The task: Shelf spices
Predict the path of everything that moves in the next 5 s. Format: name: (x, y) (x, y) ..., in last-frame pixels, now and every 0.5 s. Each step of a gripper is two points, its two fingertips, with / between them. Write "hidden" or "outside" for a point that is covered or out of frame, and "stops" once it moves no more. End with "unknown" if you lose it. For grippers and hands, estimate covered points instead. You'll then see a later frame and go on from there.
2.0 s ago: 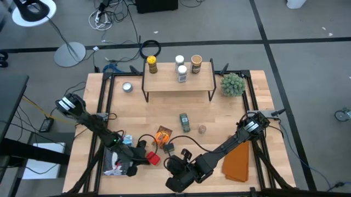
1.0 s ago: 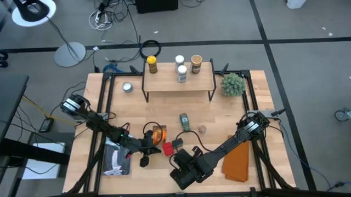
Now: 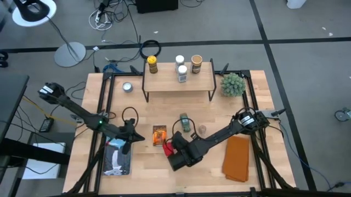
red-capped spice bottle: (168, 148) (168, 148) hidden hidden hidden (173, 145) (175, 144) stops
robot's right gripper: (180, 145)/(180, 145) (171, 149)/(172, 148) (166, 155)/(175, 150) (163, 152)/(174, 146) (168, 153)/(178, 148) (169, 151)/(178, 145) (174, 150)/(182, 142) (171, 146)/(177, 137) (173, 148)/(179, 138) stops

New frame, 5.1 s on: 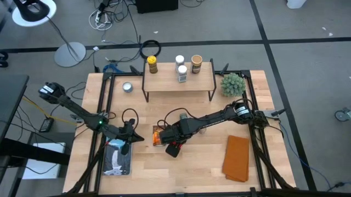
red-capped spice bottle: (175, 142) (175, 142) (177, 140) (177, 113) (172, 89) (168, 81) (166, 84) (165, 87) (166, 93) (169, 102) (171, 109)
robot's left gripper: (144, 140)/(144, 140) (144, 141)/(144, 141) (144, 141)/(144, 141) (146, 134)/(146, 134) (149, 126)/(149, 126) (150, 121)/(150, 121) (150, 118)/(150, 118) stops
robot's right gripper: (175, 147)/(180, 137) (175, 146)/(179, 140) (177, 148)/(181, 140) (180, 121)/(183, 113) (174, 92)/(175, 84) (171, 83)/(171, 74) (168, 83)/(168, 74) (164, 83)/(164, 74) (163, 79)/(164, 70) (167, 76)/(167, 67) (181, 97)/(184, 90)

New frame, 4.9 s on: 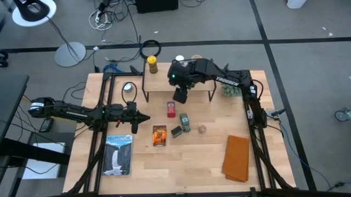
robot's left gripper: (150, 118)/(150, 118) (151, 116)/(151, 117) (151, 114)/(151, 118) (156, 114)/(156, 119) (169, 107)/(168, 113) (175, 107)/(175, 117) (177, 107)/(172, 117) (177, 105)/(171, 114) (176, 104)/(169, 111) (176, 103)/(168, 109) (175, 109)/(167, 115)
robot's right gripper: (178, 92)/(181, 85) (185, 105)/(188, 98) (186, 119)/(190, 113) (200, 130)/(206, 126) (201, 137)/(206, 133) stops

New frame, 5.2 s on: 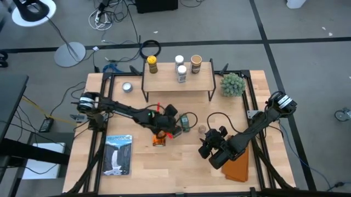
robot's left gripper: (173, 113)/(167, 121) (169, 122)/(166, 131) (161, 118)/(160, 128) (152, 114)/(153, 124) (148, 116)/(149, 125) stops
robot's right gripper: (200, 139)/(205, 134) (199, 140)/(203, 135) (186, 136)/(191, 132) (170, 123)/(173, 118) (159, 121)/(162, 115) (159, 113)/(164, 107) (163, 113)/(169, 105) (165, 119)/(171, 108) (164, 119)/(171, 110) (167, 121)/(175, 113) (169, 124)/(175, 117)

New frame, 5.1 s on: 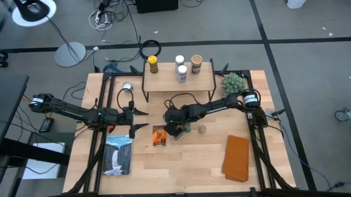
red-capped spice bottle: (170, 119) (171, 122) (172, 125) (172, 127) hidden hidden (173, 128) (174, 127) (177, 120) (178, 116) (177, 116)
robot's left gripper: (149, 115)/(149, 124) (149, 115)/(149, 123) (151, 113)/(152, 122) (164, 117)/(163, 127) (170, 125)/(168, 135) (170, 127)/(169, 135) (171, 126)/(170, 134) (170, 125)/(169, 133) (177, 116)/(177, 124) (175, 112)/(174, 121) (176, 112)/(175, 120)
robot's right gripper: (170, 124)/(175, 118) (172, 127)/(175, 121) (173, 131)/(176, 124) (174, 133)/(176, 126) (172, 137)/(173, 129) (172, 137)/(173, 128) (175, 136)/(177, 127) (186, 136)/(189, 127) (199, 144)/(205, 136) (202, 129)/(206, 125) (193, 121)/(199, 117)

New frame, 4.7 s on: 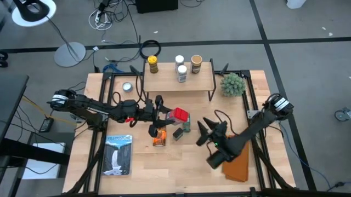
red-capped spice bottle: (177, 116) (177, 116) (177, 117) (177, 117) (177, 119) (177, 121) (177, 123) (177, 123) (177, 123) (179, 123) (185, 118)
robot's left gripper: (176, 112)/(175, 120) (176, 112)/(175, 120) (176, 113)/(175, 121) (176, 114)/(174, 122) (176, 115)/(174, 123) (176, 120)/(174, 128) (176, 119)/(174, 127) (176, 119)/(174, 127) (176, 119)/(174, 128) (175, 112)/(173, 123) (165, 110)/(163, 121)
robot's right gripper: (198, 122)/(203, 118) (189, 122)/(195, 117) (183, 139)/(190, 128) (186, 133)/(196, 123) (179, 134)/(188, 122) (180, 132)/(184, 119) (178, 129)/(182, 118) (180, 128)/(182, 120) (180, 129)/(183, 120) (182, 128)/(185, 120) (189, 122)/(192, 114)

